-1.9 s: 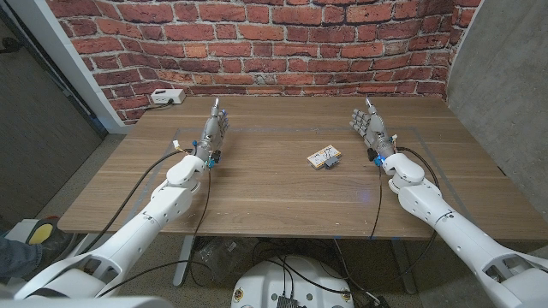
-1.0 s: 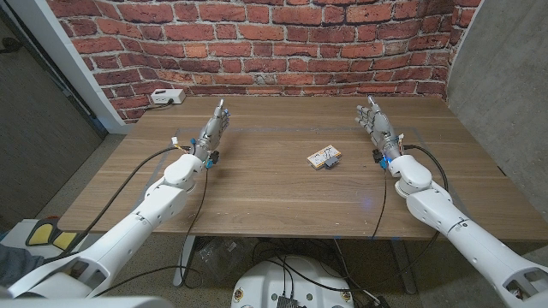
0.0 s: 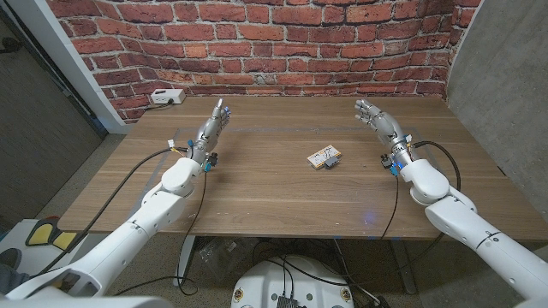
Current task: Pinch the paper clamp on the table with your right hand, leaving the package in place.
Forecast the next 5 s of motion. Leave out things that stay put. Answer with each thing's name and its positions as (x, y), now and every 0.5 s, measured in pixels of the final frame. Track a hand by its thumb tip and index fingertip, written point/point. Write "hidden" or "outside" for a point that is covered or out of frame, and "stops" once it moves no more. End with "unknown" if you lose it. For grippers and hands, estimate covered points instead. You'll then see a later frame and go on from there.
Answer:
left robot hand: (221, 99)/(227, 108) (223, 101)/(229, 110) (225, 102)/(230, 111) (226, 104)/(231, 113) (227, 104)/(231, 114) (226, 106)/(231, 114) (225, 108)/(230, 115) (225, 110)/(230, 118) (225, 112)/(230, 120) stops
right robot hand: (360, 102)/(356, 102) (353, 110)/(355, 98) (349, 118)/(354, 98) (347, 127)/(351, 100) (347, 132)/(348, 101) (345, 137)/(341, 104) (343, 141)/(337, 109) (343, 147)/(333, 116) (343, 154)/(329, 123) (344, 158)/(326, 130) (345, 162)/(325, 137)

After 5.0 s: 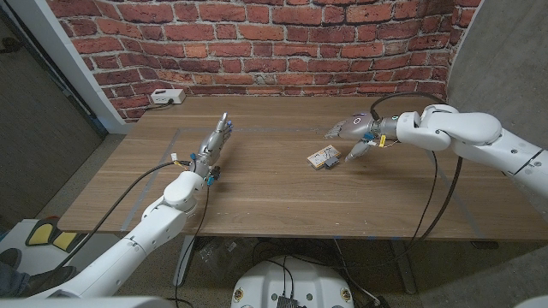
right robot hand: (345, 162)/(325, 137) (347, 164)/(325, 141) (346, 166)/(325, 144) (345, 166)/(325, 145) (344, 166)/(325, 146) (343, 166)/(324, 148) stops

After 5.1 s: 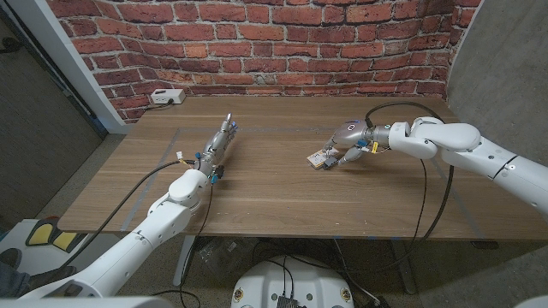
grey binder clip: (330, 161) (330, 158) (331, 154) (331, 150) (331, 145) (331, 141) (331, 137) stops
right robot hand: (336, 163)/(325, 151) (337, 161)/(325, 149) (339, 157)/(327, 144) (339, 153)/(329, 139) (339, 148)/(330, 135) (340, 143)/(331, 130) (340, 139)/(331, 128) (339, 137)/(330, 128) stops

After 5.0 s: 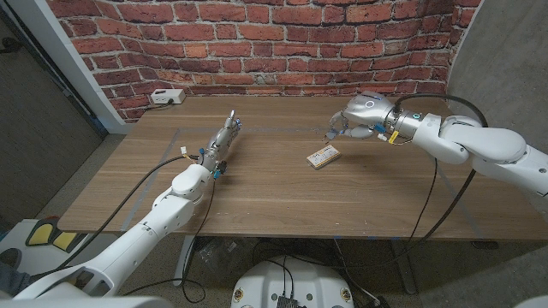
grey binder clip: (331, 134) (334, 137) (336, 142) (338, 146) (338, 148) (337, 152) (337, 154) (335, 157) stops
left robot hand: (233, 110)/(239, 120) (234, 110)/(240, 120) (234, 111)/(240, 120) (235, 111)/(240, 121) (234, 111)/(240, 121) (232, 112)/(237, 121) (229, 113)/(235, 123) (228, 115)/(233, 125) (227, 117)/(232, 126) stops
right robot hand: (338, 133)/(331, 127) (342, 134)/(333, 127) (345, 139)/(337, 132) (346, 144)/(337, 135) (345, 148)/(336, 138) (344, 152)/(335, 142) (343, 157)/(335, 146) (342, 159)/(333, 148) stops

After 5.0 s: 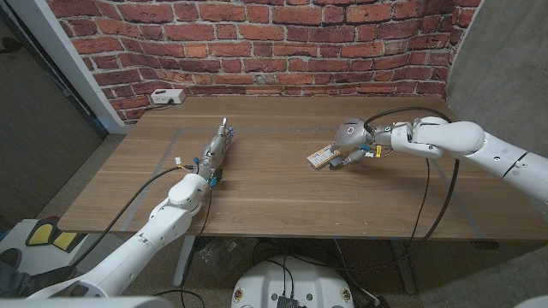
right robot hand: (342, 163)/(332, 151) (340, 163)/(330, 151) (338, 163)/(328, 151) (341, 163)/(328, 150) (343, 164)/(328, 150) (344, 162)/(329, 146) (345, 165)/(329, 151) (346, 167)/(328, 152) (345, 163)/(326, 146) (343, 158)/(327, 137) (338, 151)/(324, 127)

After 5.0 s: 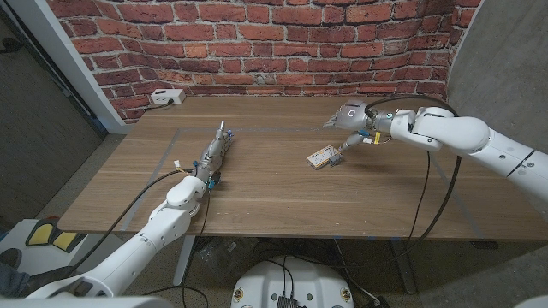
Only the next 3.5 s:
left robot hand: (223, 122)/(230, 131) (221, 118)/(229, 127) (220, 114)/(227, 124) (218, 110)/(226, 119) (218, 106)/(225, 114) (219, 103)/(226, 110) (222, 103)/(229, 110) (225, 103)/(231, 110)
right robot hand: (338, 151)/(324, 127) (332, 138)/(325, 114) (326, 126)/(326, 101) (323, 113)/(330, 92) (325, 105)/(333, 92) (333, 99)/(337, 94) (347, 97)/(343, 98) (362, 95)/(349, 101)

